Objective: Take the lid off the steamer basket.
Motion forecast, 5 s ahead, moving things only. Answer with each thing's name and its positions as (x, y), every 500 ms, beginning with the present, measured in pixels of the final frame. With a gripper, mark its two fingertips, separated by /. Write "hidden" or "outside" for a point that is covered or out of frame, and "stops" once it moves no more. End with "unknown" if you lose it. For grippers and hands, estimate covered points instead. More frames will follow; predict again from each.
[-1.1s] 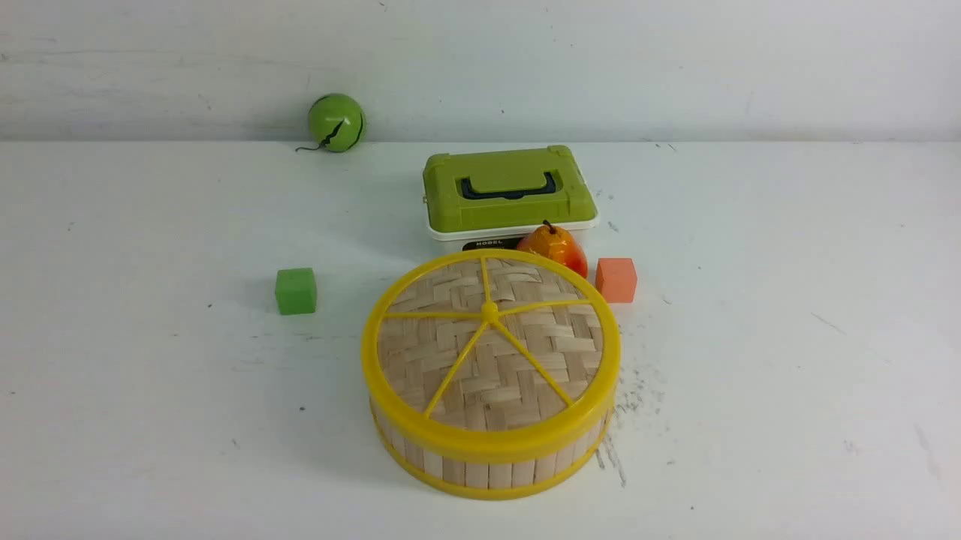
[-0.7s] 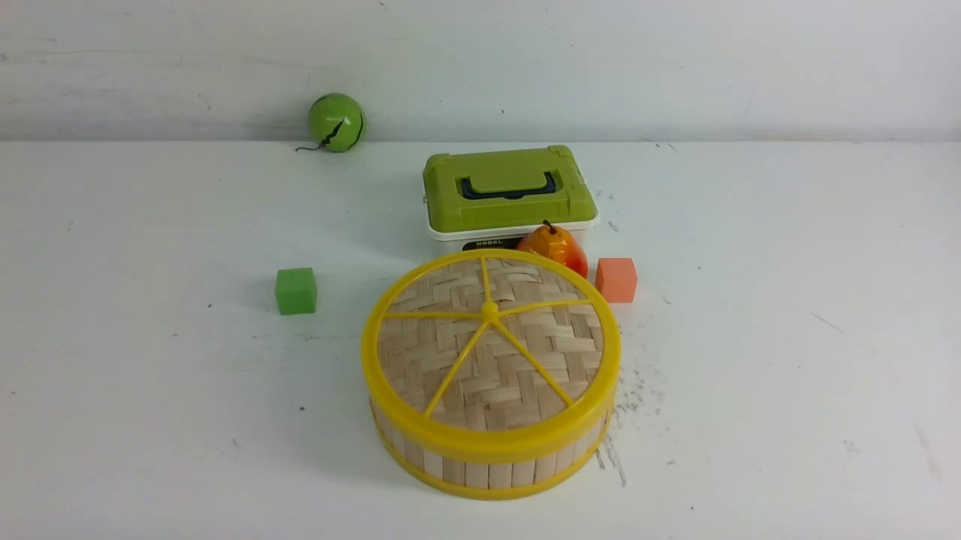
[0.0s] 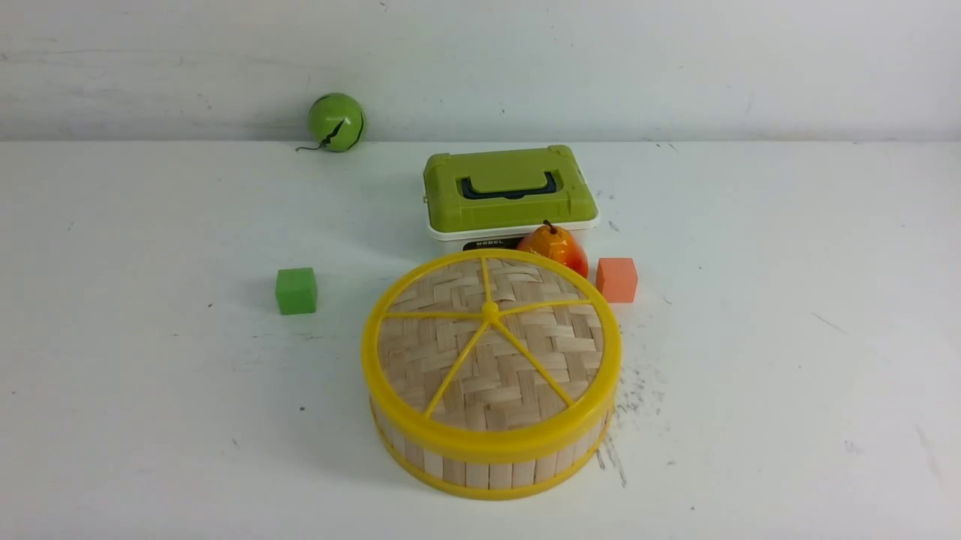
yellow-rimmed woven bamboo lid: (491, 351) (491, 351) (491, 351) (491, 351) (491, 351) (491, 351) (491, 351) (615, 302) (771, 317) (798, 384) (789, 393)
robot's right gripper: outside outside outside outside (732, 227)/(733, 226) (499, 270)/(528, 249) (476, 322)/(498, 303) (502, 234)/(513, 225) (837, 298)/(852, 294) (776, 363)/(790, 360) (775, 301)/(811, 296)

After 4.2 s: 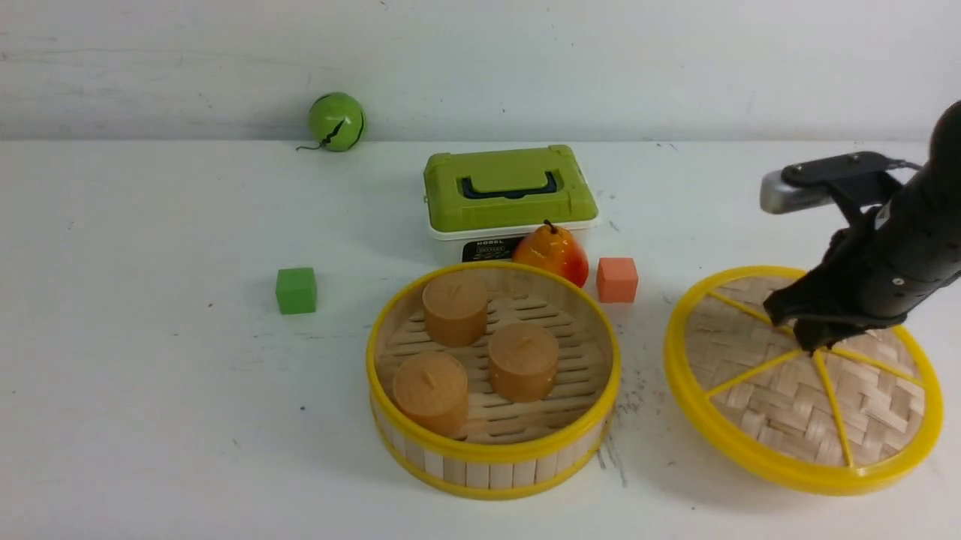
yellow-rimmed woven bamboo lid: (803, 380) (794, 388) (784, 397) (776, 403) stops
robot's right gripper: (802, 335)/(817, 332) (769, 366)/(788, 362) (863, 238)/(893, 233) outside outside outside outside outside stops

